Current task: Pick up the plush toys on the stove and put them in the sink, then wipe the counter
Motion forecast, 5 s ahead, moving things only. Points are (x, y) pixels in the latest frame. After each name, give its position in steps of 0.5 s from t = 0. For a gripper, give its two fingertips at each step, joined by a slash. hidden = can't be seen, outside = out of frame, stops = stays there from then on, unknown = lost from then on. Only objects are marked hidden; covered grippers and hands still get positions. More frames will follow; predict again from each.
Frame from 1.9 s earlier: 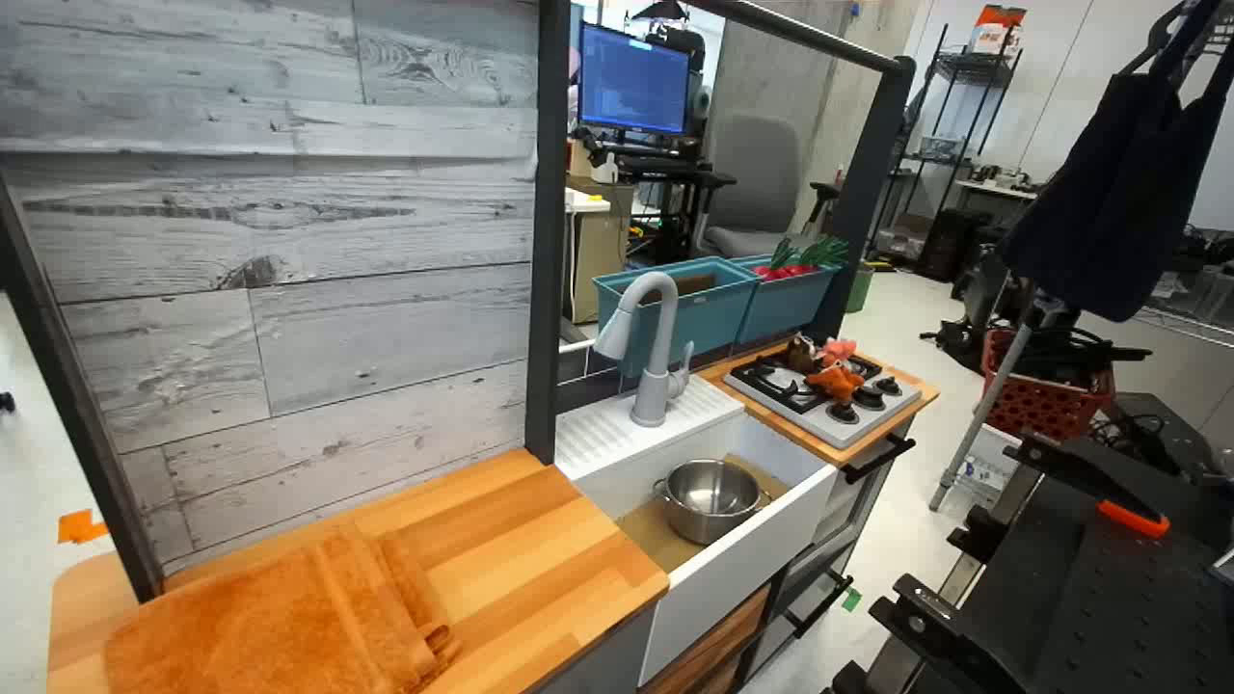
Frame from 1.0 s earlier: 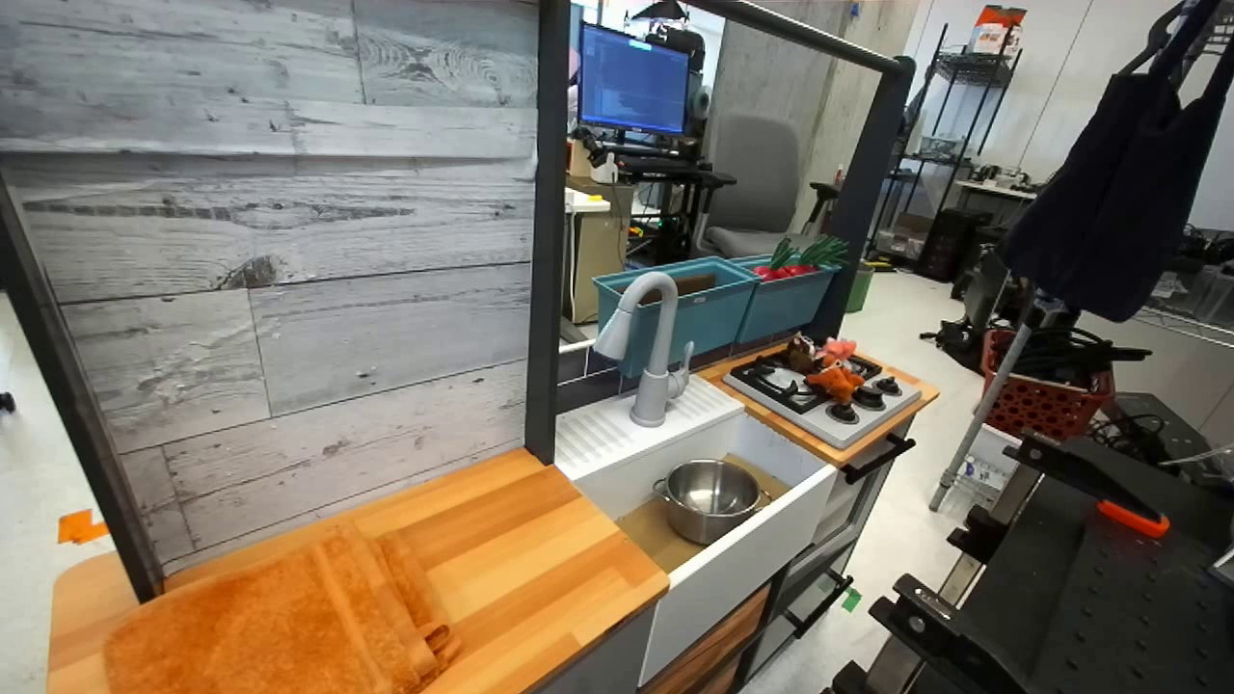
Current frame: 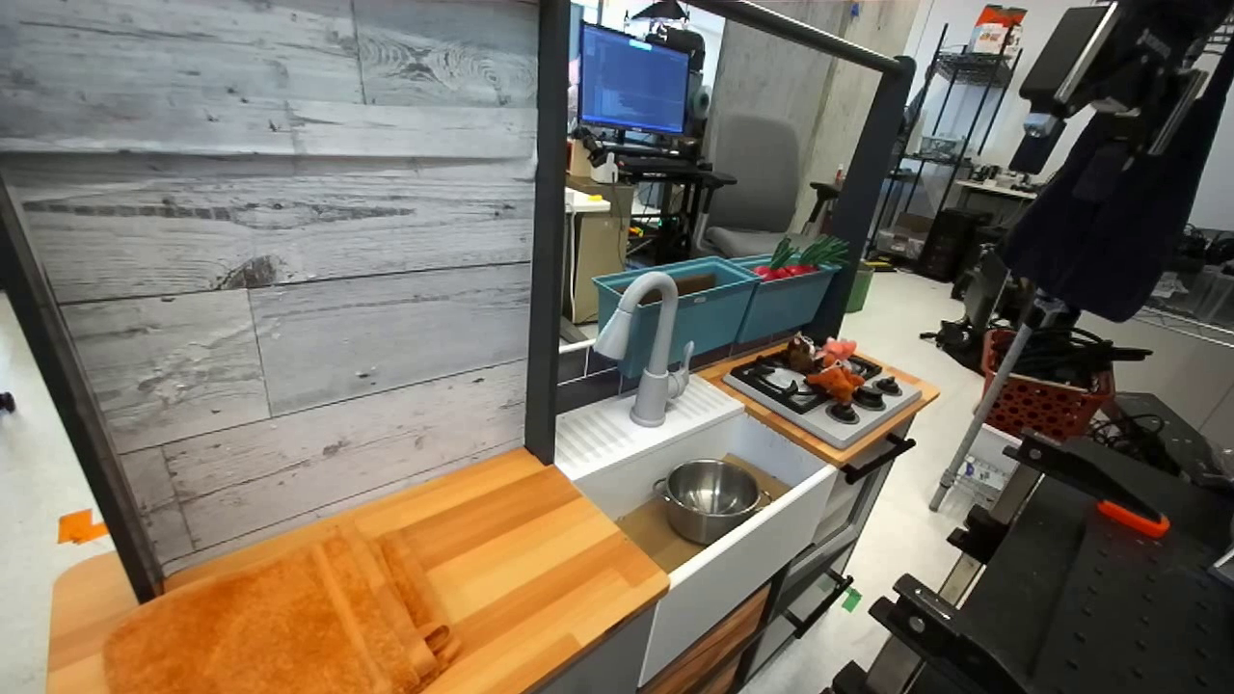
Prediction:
orange plush toy: (835, 382) (835, 382) (835, 382) (835, 382) (835, 382) (835, 382) (835, 382) (835, 382) (835, 382) (811, 385) (741, 403)
gripper: (1087, 197)/(1028, 174) (1006, 197)/(939, 171) (951, 271)/(886, 252) (903, 326)/(843, 311) (932, 325)/(874, 322) (927, 359)/(871, 362) (885, 355)/(832, 355) (857, 380)/(809, 383) (834, 386)/(814, 388) (804, 381)/(798, 383) (729, 400)/(722, 401)

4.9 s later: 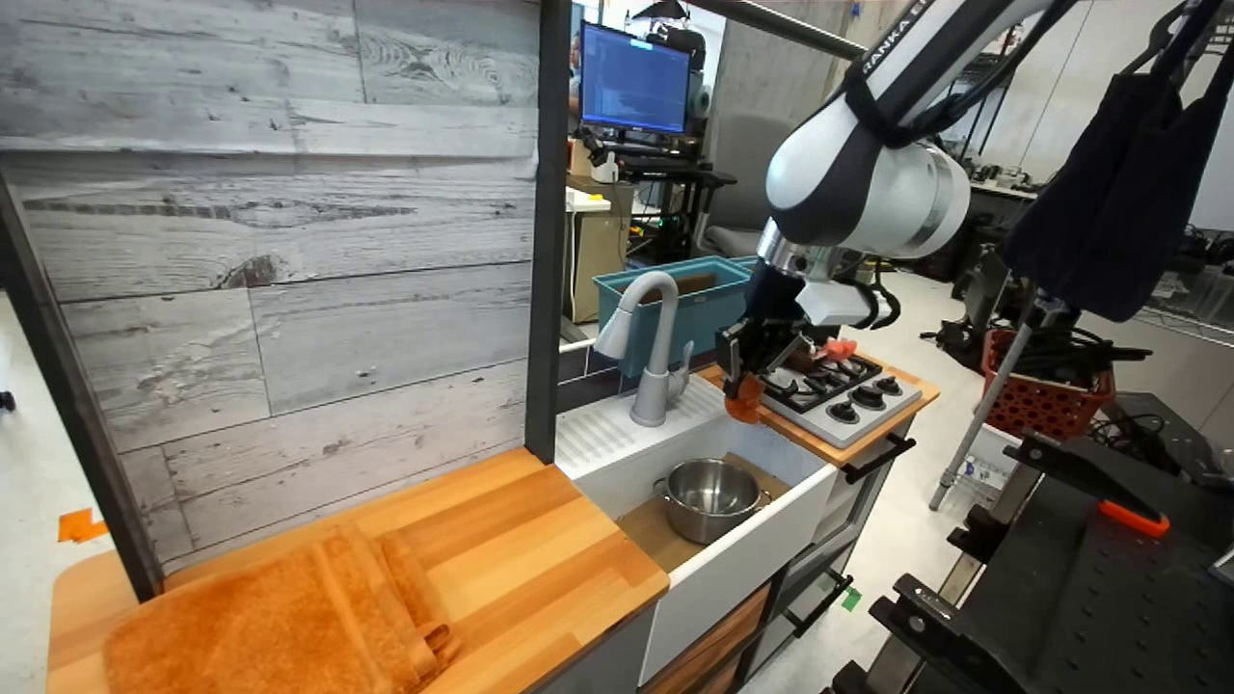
orange plush toy: (744, 399) (723, 428) (718, 451) (714, 473) (712, 490) stops
brown and white plush toy: (802, 355) (802, 355) (802, 355) (802, 355) (802, 355) (802, 355) (802, 355) (800, 355) (796, 355) (789, 336) (762, 320)
gripper: (736, 396)/(729, 397) (719, 422)/(702, 426) (787, 402)/(745, 412) (876, 303)/(826, 310) (858, 289)/(807, 293) (851, 307)/(800, 309) (842, 333)/(791, 335) (828, 341)/(779, 344) (794, 357)/(771, 358) (788, 340)/(778, 342) (759, 318)/(751, 319)

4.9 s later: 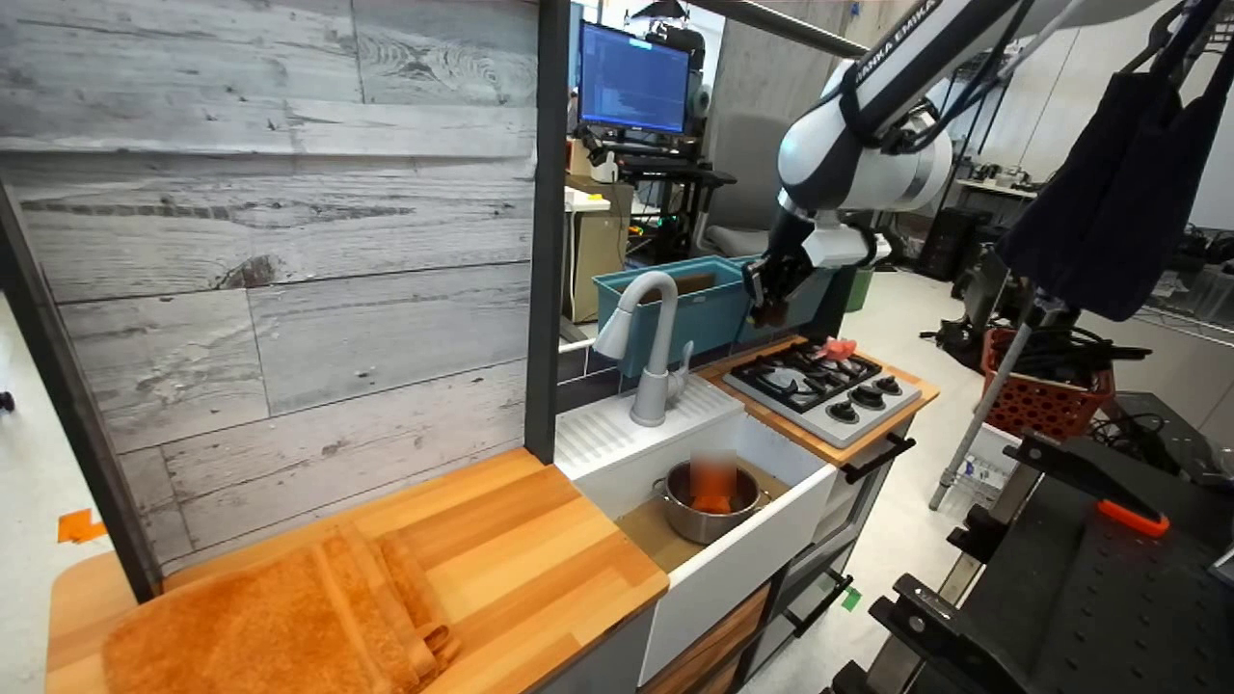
brown and white plush toy: (767, 312) (728, 370) (707, 448) (694, 501) stops
gripper: (765, 317)/(756, 319) (720, 375)/(710, 374) (708, 429)/(686, 428) (723, 428)/(685, 427) (783, 330)/(734, 332) (818, 276)/(767, 275) (865, 304)/(811, 300) (860, 350)/(809, 340) (838, 342)/(791, 331) (847, 353)/(799, 342) (847, 361)/(824, 356)

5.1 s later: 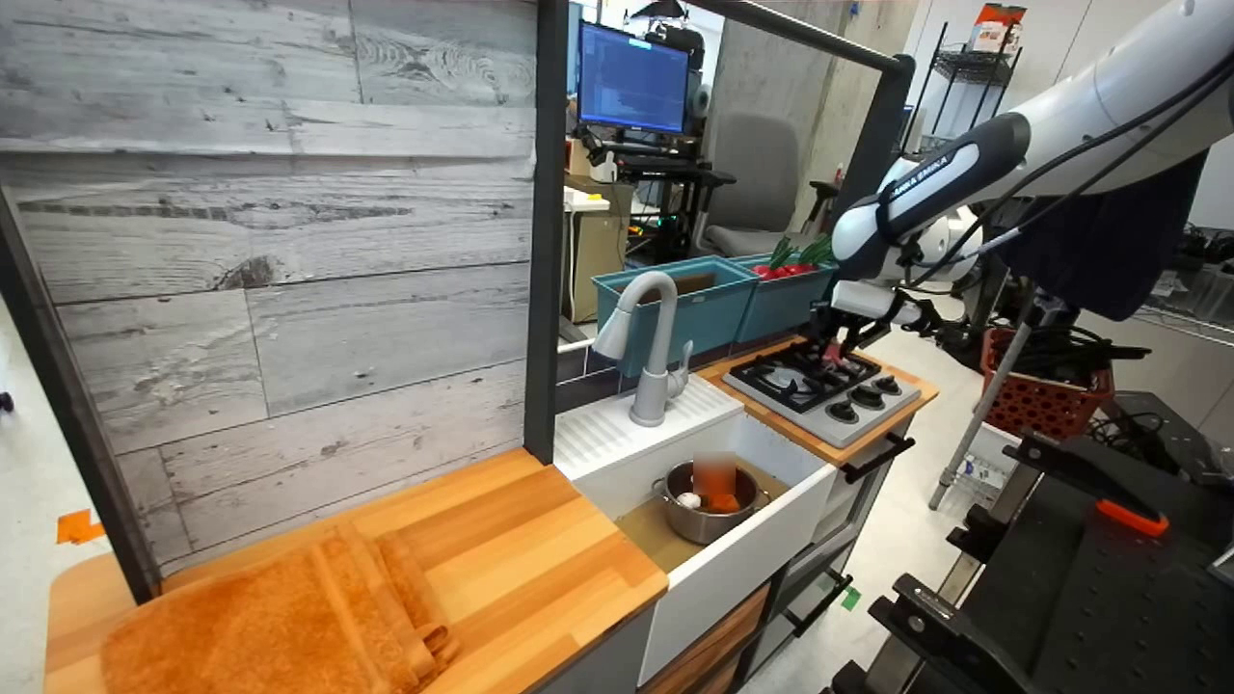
pink plush toy: (831, 351) (802, 326) (794, 295) (750, 351) (703, 431) (697, 467) (713, 460) (717, 479) (719, 490) stops
gripper: (839, 359)/(823, 355) (801, 328)/(793, 326) (797, 297)/(790, 296) (763, 343)/(756, 343) (702, 453)/(696, 456) (695, 469)/(688, 472) (732, 457)/(713, 469) (734, 429)/(700, 449) (757, 348)/(718, 370) (758, 316)/(728, 335) (748, 350)/(715, 375)

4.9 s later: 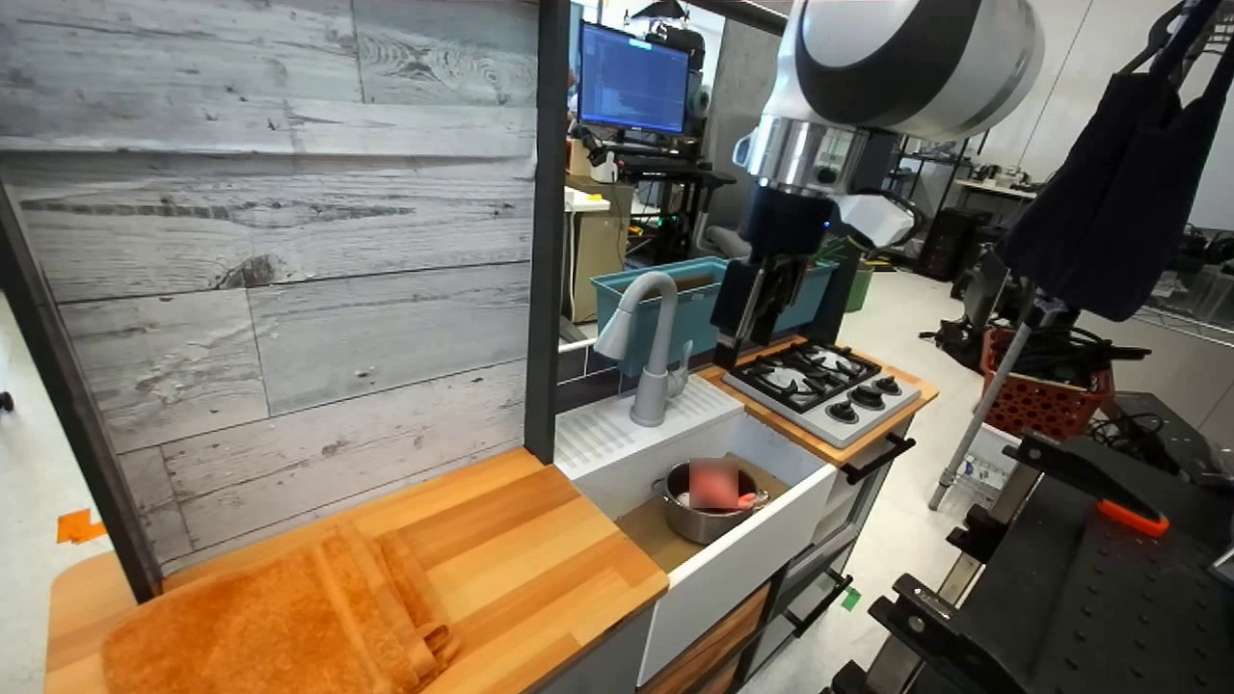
orange towel: (281, 628) (281, 628) (281, 628) (281, 628) (281, 628) (277, 631) (338, 629) (498, 600) (577, 563) (531, 578) (486, 594)
gripper: (757, 345)/(725, 368) (627, 368)/(577, 413) (543, 410)/(477, 467) (554, 425)/(489, 481) (453, 513)/(363, 593) (383, 588)/(286, 692) (396, 593)/outside (596, 567)/(533, 637) (641, 547)/(583, 606) (551, 514)/(494, 581) (500, 528)/(424, 609)

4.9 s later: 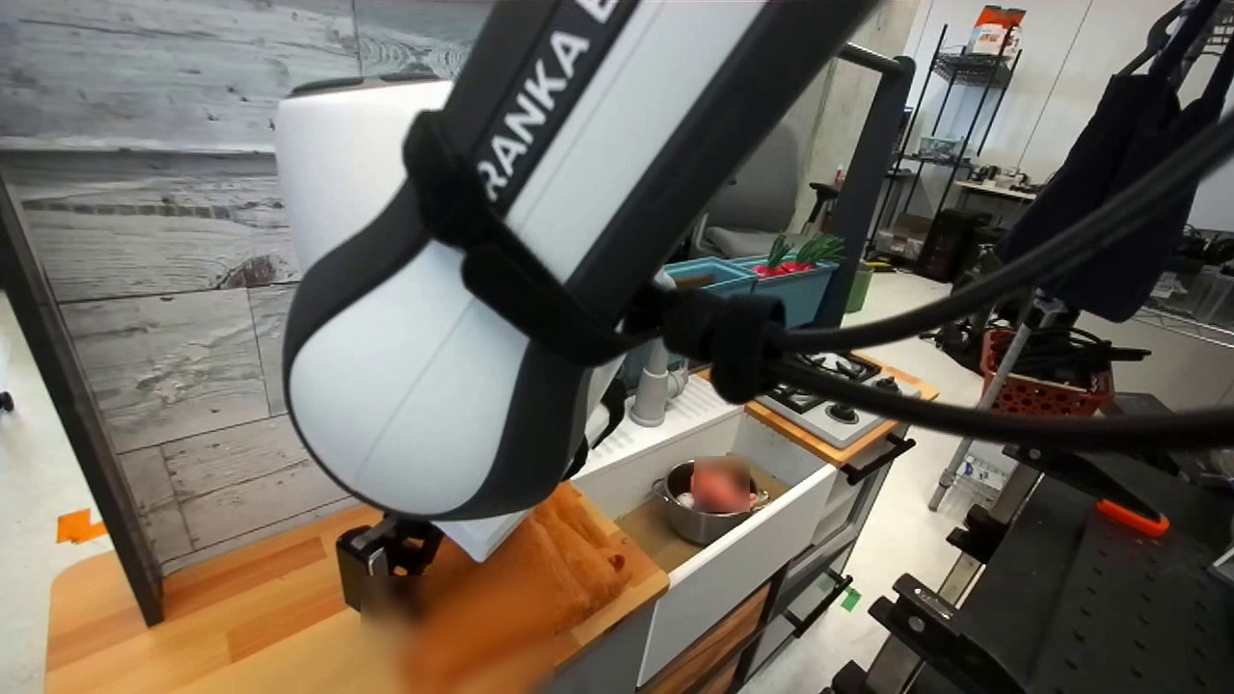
orange towel: (484, 594) (502, 596) (470, 614) (353, 649) (323, 631) (431, 568) (470, 559) (384, 613) (336, 647) (490, 582) (440, 617)
gripper: (493, 526)/(416, 609) (510, 541)/(435, 619) (524, 610)/(438, 672) (358, 663)/outside (313, 644)/outside (479, 533)/(393, 558) (490, 570)/(400, 600) outside (393, 649)/outside (538, 568)/(462, 623) (446, 614)/outside

